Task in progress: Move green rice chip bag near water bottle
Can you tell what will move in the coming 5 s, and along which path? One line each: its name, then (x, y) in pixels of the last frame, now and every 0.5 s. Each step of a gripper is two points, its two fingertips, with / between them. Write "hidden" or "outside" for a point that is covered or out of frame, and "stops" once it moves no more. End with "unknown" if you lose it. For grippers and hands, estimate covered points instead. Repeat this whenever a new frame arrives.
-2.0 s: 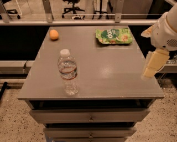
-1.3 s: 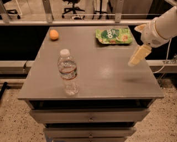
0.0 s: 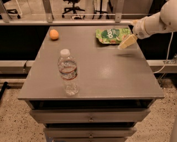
green rice chip bag: (114, 36) (114, 36) (114, 36) (113, 36) (111, 37) (110, 38) stops
robot gripper: (119, 48)/(131, 23) (119, 45)/(129, 26) (120, 43)/(127, 30) (120, 41)/(125, 33) (121, 39)/(123, 35) (121, 37)/(122, 35) (121, 40)/(122, 38) (118, 44)/(120, 40) (116, 44)/(121, 38) (115, 43)/(125, 34) (115, 43)/(124, 33)

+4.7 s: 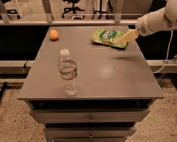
green rice chip bag: (110, 38) (110, 37) (110, 37) (110, 37) (108, 37) (109, 38) (107, 45) (103, 50) (99, 53) (94, 54) (89, 58)
robot gripper: (115, 43)/(126, 33) (114, 42)/(123, 33) (114, 41)/(120, 34) (113, 41)/(118, 34) (113, 41)/(116, 36) (115, 39)/(117, 36) (113, 43)/(115, 40) (109, 48)/(111, 45) (105, 51)/(107, 47) (101, 52)/(102, 49) (96, 55)/(98, 52)

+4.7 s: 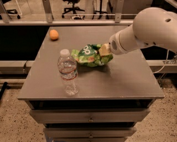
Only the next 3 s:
green rice chip bag: (92, 55) (88, 59) (85, 62) (83, 63) (80, 67) stops
robot gripper: (99, 53)/(101, 49) (95, 56)/(97, 53) (92, 59)/(94, 55) (89, 60)/(93, 55) (83, 62)/(91, 55) (82, 61)/(96, 52) (90, 58)/(105, 48)

